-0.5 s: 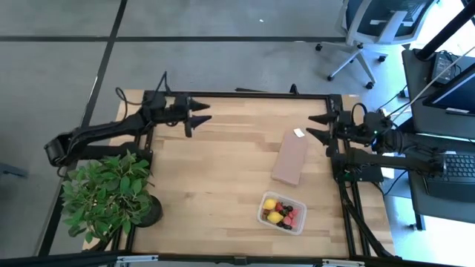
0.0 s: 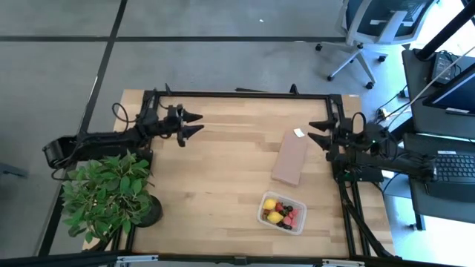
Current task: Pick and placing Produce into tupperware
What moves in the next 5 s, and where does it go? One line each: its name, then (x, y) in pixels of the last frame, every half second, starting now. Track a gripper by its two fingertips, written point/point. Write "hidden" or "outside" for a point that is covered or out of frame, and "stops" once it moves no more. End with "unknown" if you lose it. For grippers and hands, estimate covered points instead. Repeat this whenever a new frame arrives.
robot's left gripper: (204, 116)/(205, 125) (200, 124)/(201, 132) (196, 120)/(197, 129) (190, 116)/(192, 124) (184, 114)/(186, 122) (177, 111)/(180, 118) stops

